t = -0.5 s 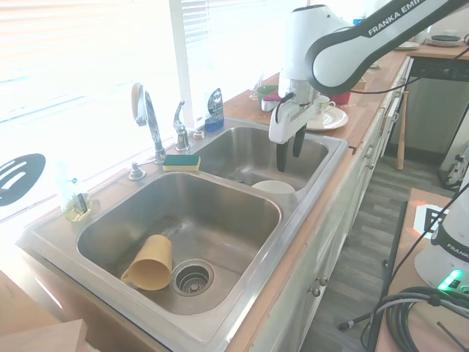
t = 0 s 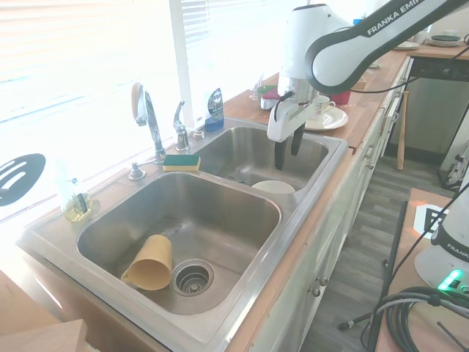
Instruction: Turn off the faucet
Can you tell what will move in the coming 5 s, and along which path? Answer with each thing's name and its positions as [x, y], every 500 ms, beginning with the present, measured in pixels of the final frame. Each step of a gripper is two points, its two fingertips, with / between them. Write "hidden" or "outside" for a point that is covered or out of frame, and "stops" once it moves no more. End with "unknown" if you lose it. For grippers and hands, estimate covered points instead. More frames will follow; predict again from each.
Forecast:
robot gripper: [279, 169]/[294, 155] [277, 164]/[288, 154] [275, 159]/[281, 154] [241, 133]/[243, 132] [205, 110]/[207, 109] [187, 102]/[189, 100] [190, 115]/[192, 114] [199, 131]/[202, 130] [196, 122]/[198, 120] [179, 101]/[181, 100] [174, 100]/[176, 99]

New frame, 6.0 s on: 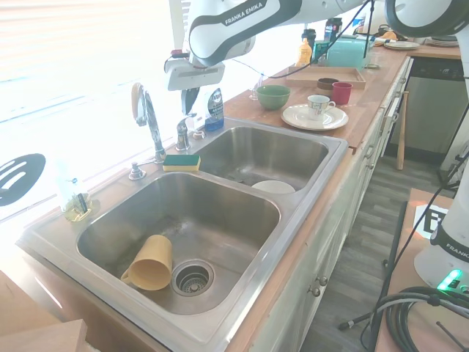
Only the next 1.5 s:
robot gripper: [185, 115]/[187, 114] [191, 118]/[193, 116] [215, 121]/[217, 119] [257, 140]/[259, 138]

